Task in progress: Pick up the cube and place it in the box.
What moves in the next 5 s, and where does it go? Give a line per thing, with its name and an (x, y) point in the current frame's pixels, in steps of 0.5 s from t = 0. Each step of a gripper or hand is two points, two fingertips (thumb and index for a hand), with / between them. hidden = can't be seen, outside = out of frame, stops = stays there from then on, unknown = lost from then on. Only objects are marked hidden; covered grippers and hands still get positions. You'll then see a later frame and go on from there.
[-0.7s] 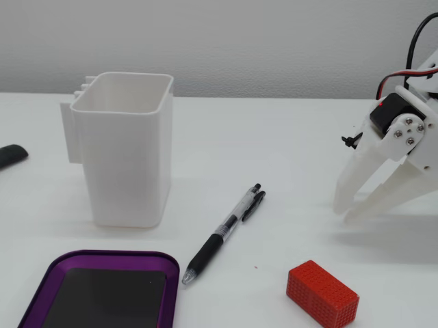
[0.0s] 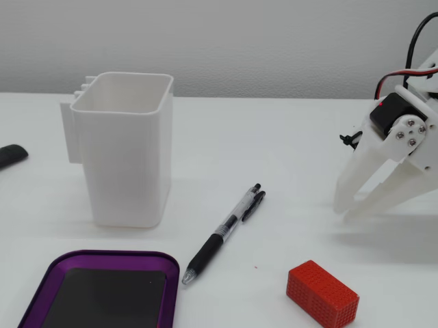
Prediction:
red block: (322, 295) (322, 295) (322, 295) (322, 295) (322, 295) (329, 292) (235, 244) (116, 184) (58, 184) (79, 230) (89, 285)
white plastic container: (123, 149) (123, 149) (123, 149) (123, 149) (123, 149) (123, 149) (123, 149) (123, 149) (119, 147) (136, 150) (170, 161)
white robot gripper: (338, 212)/(346, 221) (325, 238)/(359, 228) (308, 263)/(361, 239) (286, 285)/(346, 258) (284, 311)/(343, 281) (301, 303)/(340, 278) (206, 239)/(256, 236) (82, 163)/(151, 186) (37, 169)/(79, 200) (54, 217)/(105, 239) (69, 265)/(131, 279)

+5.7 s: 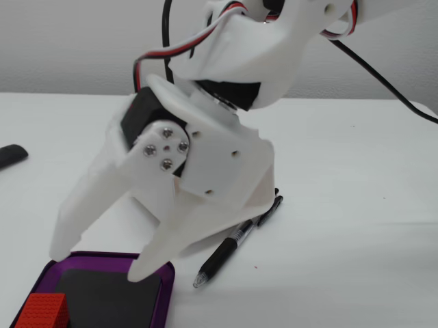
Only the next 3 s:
white plastic container: (198, 180) (198, 180) (198, 180) (198, 180) (198, 180) (175, 143) (127, 159)
white robot gripper: (57, 258)/(132, 279) (152, 245)/(212, 267) (247, 232)/(292, 255) (329, 226)/(359, 247) (358, 243)/(368, 252) stops
human hand: outside outside outside outside (275, 125)/(216, 90) (198, 87)/(160, 78) (111, 111)/(77, 100)

